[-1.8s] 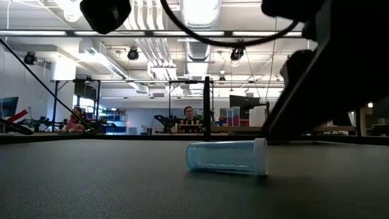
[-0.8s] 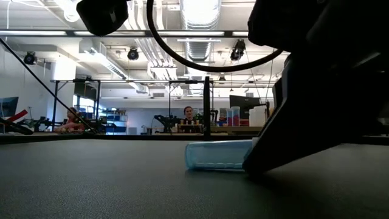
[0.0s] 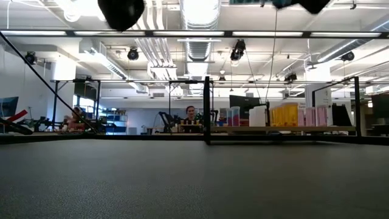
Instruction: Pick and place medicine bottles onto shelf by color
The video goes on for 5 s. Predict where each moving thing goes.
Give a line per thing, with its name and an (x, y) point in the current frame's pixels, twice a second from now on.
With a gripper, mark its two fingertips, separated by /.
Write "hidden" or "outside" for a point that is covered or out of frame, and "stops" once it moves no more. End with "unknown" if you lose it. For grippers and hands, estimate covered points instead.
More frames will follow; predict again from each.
blue bottle with white cap: (265, 1) (275, 23) (254, 22) (238, 15) hidden hidden hidden hidden hidden hidden hidden
robot's left gripper: outside outside (220, 22)/(229, 15) (227, 15)/(232, 15) (221, 10)/(229, 11) outside outside outside outside outside outside
robot's right gripper: outside/(277, 3) (292, 21)/(293, 27) (264, 18)/(266, 25) (243, 6)/(246, 15) outside outside outside outside outside outside outside

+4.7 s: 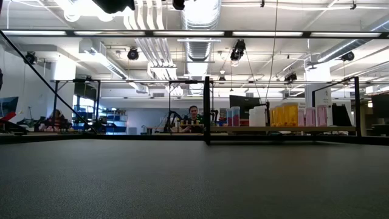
blue bottle with white cap: hidden hidden hidden hidden hidden (252, 27) (249, 71) (242, 97) (240, 104) (238, 111) (236, 115)
robot's left gripper: outside outside outside outside (214, 16)/(221, 14) (197, 14)/(205, 13) outside outside stops
robot's right gripper: outside outside outside outside outside (252, 24)/(254, 27) (246, 69)/(248, 70) (240, 91)/(243, 91) (238, 96)/(241, 96) (237, 107)/(241, 106) (235, 109)/(239, 109)

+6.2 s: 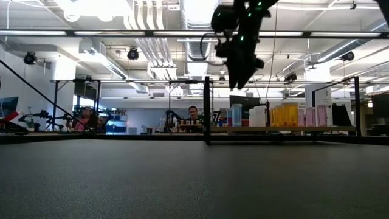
robot's left gripper: outside (192, 10)/outside outside outside outside outside outside outside outside outside (161, 33)/(166, 26)
robot's right gripper: (232, 89)/(239, 90) (238, 40)/(244, 46) outside/(261, 5) outside outside outside outside outside outside outside outside

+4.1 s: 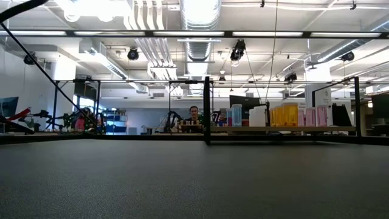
white medicine bottle: hidden (98, 32) hidden hidden hidden hidden hidden hidden hidden (269, 75) (266, 88)
robot's left gripper: outside outside (184, 24)/(190, 17) (203, 9)/(210, 4) outside outside outside outside outside outside outside
robot's right gripper: outside outside outside outside outside outside outside outside outside/(246, 2) (266, 61)/(270, 63) (255, 95)/(262, 96)

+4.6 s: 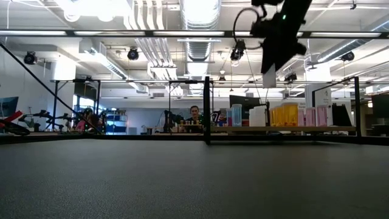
white medicine bottle: (269, 75) (265, 91) (262, 107) (259, 115) stops
robot's left gripper: outside outside outside outside outside outside outside outside (115, 1)/outside (106, 29)/(102, 13) (102, 39)/(99, 23)
robot's right gripper: (264, 72)/(269, 73) (256, 98)/(263, 99) (255, 108)/(263, 109) (255, 113)/(263, 113) (255, 114)/(265, 115) (253, 80)/(263, 83) (257, 31)/(263, 40) (257, 25)/(260, 37) (257, 30)/(259, 43) (266, 35)/(267, 49) (271, 47)/(271, 60)

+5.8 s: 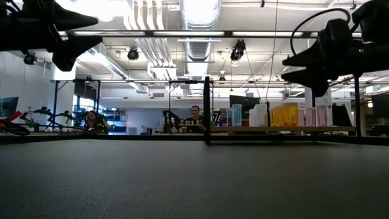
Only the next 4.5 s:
robot's left gripper: (105, 45)/(102, 31) (106, 50)/(103, 36) (108, 55)/(105, 42) (109, 60)/(106, 48) (109, 63)/(107, 53) (110, 68)/(108, 58) (110, 73)/(108, 65) (110, 83)/(108, 77) (109, 99)/(107, 97) (104, 119)/(101, 122)
robot's right gripper: (283, 62)/(282, 74) (285, 73)/(284, 84) (290, 57)/(288, 70) (303, 23)/(298, 40) (298, 35)/(294, 50) stops

